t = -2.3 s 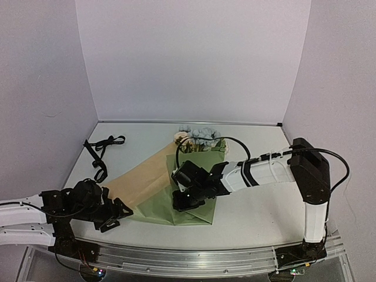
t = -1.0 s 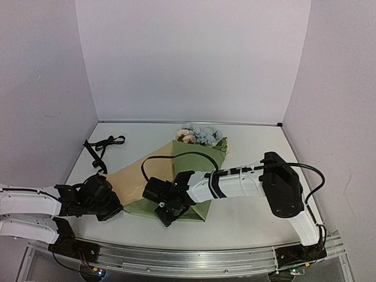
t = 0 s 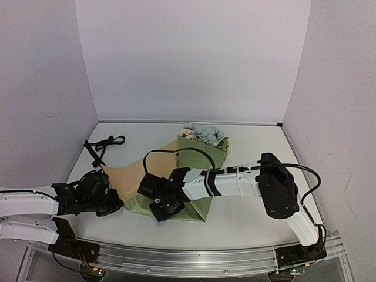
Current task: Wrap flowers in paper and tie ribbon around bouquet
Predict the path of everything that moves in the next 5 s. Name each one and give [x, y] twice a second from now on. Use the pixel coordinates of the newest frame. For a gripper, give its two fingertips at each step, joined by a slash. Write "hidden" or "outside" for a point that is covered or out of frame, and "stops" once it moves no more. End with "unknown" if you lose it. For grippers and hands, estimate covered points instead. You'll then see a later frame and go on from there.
green and tan wrapping paper: [172, 180] [173, 180] [173, 179] [173, 179] [177, 174] [177, 174] [177, 175] [178, 175] [183, 175] [191, 175] [192, 175]
left gripper: [123, 203]/[122, 205] [129, 203]/[127, 206] [132, 202]/[129, 205] [128, 200]/[127, 202] [138, 192]/[137, 194] [137, 189]/[136, 192] [136, 191]/[135, 193] [147, 187]/[146, 190] [166, 187]/[165, 189] [187, 194]/[186, 197] [194, 198]/[193, 200]
right gripper: [157, 219]/[160, 221] [156, 220]/[159, 222] [155, 221]/[158, 222] [154, 220]/[158, 222] [153, 220]/[156, 221] [154, 221]/[157, 223] [172, 206]/[176, 209] [185, 197]/[189, 200] [188, 193]/[192, 197] [202, 185]/[205, 190] [202, 179]/[208, 188]

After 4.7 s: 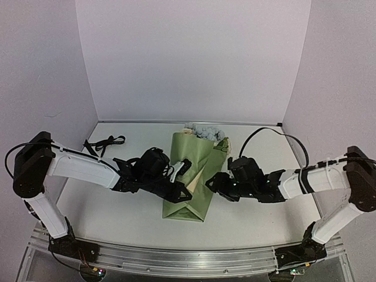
left gripper: [192, 196]/[191, 199] [195, 199]/[193, 201] [195, 201]/[194, 203] [193, 192]/[191, 194] [190, 183]/[189, 185] [187, 174]/[186, 176] [174, 162]/[171, 166] [186, 166]/[184, 169] [192, 190]/[190, 192] [196, 204]/[194, 206] [183, 181]/[180, 185]
right gripper: [206, 183]/[209, 188] [201, 177]/[208, 187] [202, 180]/[206, 188] [206, 182]/[210, 188] [210, 184]/[213, 188] [214, 186]/[216, 189] [215, 186]/[217, 189] [213, 180]/[215, 183] [214, 179]/[216, 182] [211, 186]/[213, 188] [207, 198]/[209, 201]

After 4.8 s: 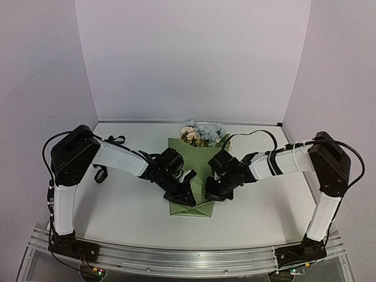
left gripper: [196, 204]/[194, 206] [164, 147]/[159, 153] [169, 146]/[165, 150] [174, 144]/[171, 147] [179, 142]/[177, 144] [170, 142]/[163, 147] [191, 153]/[188, 156] [176, 158]/[174, 161] [181, 178]/[179, 181] [186, 197]/[184, 200] [187, 205]/[186, 207]
right gripper: [205, 196]/[207, 199] [209, 200]/[211, 203] [211, 200]/[213, 203] [212, 201]/[215, 203] [214, 201]/[217, 203] [214, 201]/[217, 203] [211, 197]/[214, 200] [211, 197]/[214, 200] [212, 195]/[215, 198] [212, 194]/[215, 197] [204, 198]/[207, 201]

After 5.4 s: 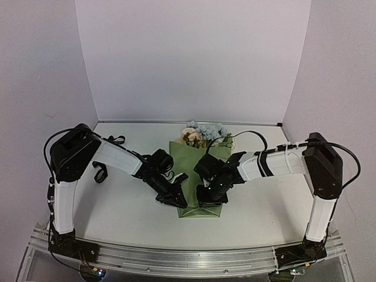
left gripper: [187, 205]/[186, 207] [189, 209]/[187, 211] [188, 215]/[186, 217] [185, 203]/[184, 205] [180, 207]/[178, 209] [179, 192]/[178, 195] [178, 174]/[177, 177] [176, 156]/[174, 159] [169, 144]/[167, 148] [179, 170]/[177, 173] [189, 187]/[187, 190]
right gripper: [199, 204]/[201, 207] [197, 206]/[200, 208] [197, 206]/[200, 208] [197, 206]/[200, 208] [196, 206]/[199, 208] [196, 206]/[199, 208] [197, 206]/[200, 208] [197, 206]/[200, 208] [197, 206]/[200, 208] [198, 203]/[201, 206] [208, 200]/[211, 203]

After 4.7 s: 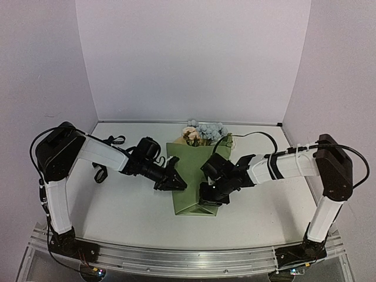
black ribbon: [102, 155] [102, 155] [102, 155] [102, 155] [102, 155] [102, 155] [108, 153] [128, 164] [141, 173] [149, 180] [158, 188]
left gripper: [187, 186]/[184, 189] [191, 188]/[188, 191] [158, 171]/[148, 180] [115, 150]/[97, 166] [101, 144]/[89, 152] [101, 144]/[94, 149] [129, 128]/[127, 130] [167, 138]/[165, 141] [177, 147]/[175, 150] [171, 145]/[169, 148] [161, 143]/[159, 145]
right gripper: [199, 202]/[201, 204] [215, 199]/[217, 202] [219, 194]/[222, 198] [220, 189]/[224, 194] [219, 191]/[224, 197] [218, 189]/[223, 195] [221, 180]/[227, 188] [212, 173]/[222, 184] [190, 177]/[204, 190] [192, 181]/[205, 192] [210, 182]/[219, 190]

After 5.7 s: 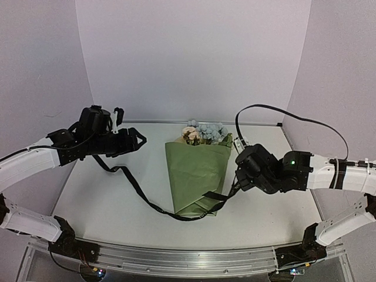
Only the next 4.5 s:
black ribbon: [172, 200] [182, 202] [186, 202] [189, 202] [189, 202] [190, 203] [190, 203] [190, 203] [192, 204] [190, 199]
left gripper: [146, 139]/[145, 142] [109, 155]/[90, 171] [112, 155]/[97, 169] [110, 155]/[95, 171] [107, 161]/[90, 177] [104, 167]/[86, 183] [119, 168]/[104, 186] [122, 176]/[114, 186] [117, 180]/[112, 185] [93, 195]/[89, 198]
right gripper: [236, 184]/[240, 187] [254, 178]/[258, 182] [263, 178]/[266, 182] [268, 177]/[271, 181] [274, 177]/[277, 181] [280, 177]/[284, 181] [281, 177]/[284, 181] [282, 178]/[285, 181] [282, 180]/[286, 183] [275, 180]/[279, 184]

